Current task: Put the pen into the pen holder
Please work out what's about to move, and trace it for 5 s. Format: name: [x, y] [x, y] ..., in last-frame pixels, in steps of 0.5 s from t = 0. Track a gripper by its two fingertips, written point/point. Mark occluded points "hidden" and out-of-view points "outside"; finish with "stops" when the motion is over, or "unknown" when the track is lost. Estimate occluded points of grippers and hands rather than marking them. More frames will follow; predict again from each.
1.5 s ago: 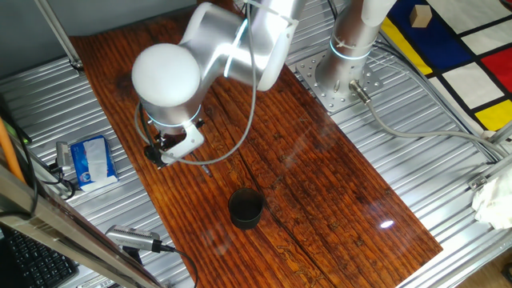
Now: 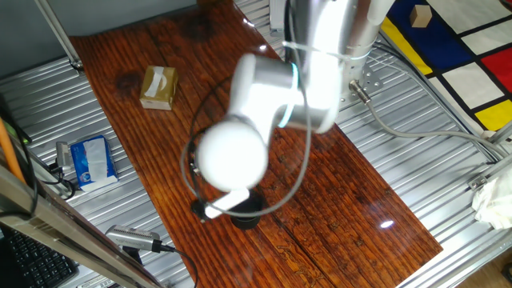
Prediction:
gripper: [214, 155]/[212, 157] [221, 161]/[219, 162] [222, 163]/[220, 164] stops

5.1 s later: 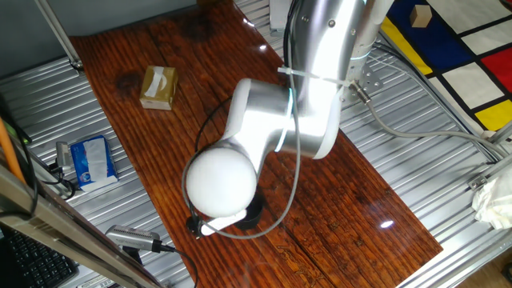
gripper: [223, 165]/[220, 166] [229, 167]/[226, 168] [237, 171]/[235, 172] [240, 171]/[237, 172] [240, 171]/[238, 172] [240, 170]/[238, 171] [242, 170]/[236, 172] [243, 169]/[236, 172] [243, 169]/[236, 172] [238, 168]/[235, 169] [235, 168]/[235, 168]

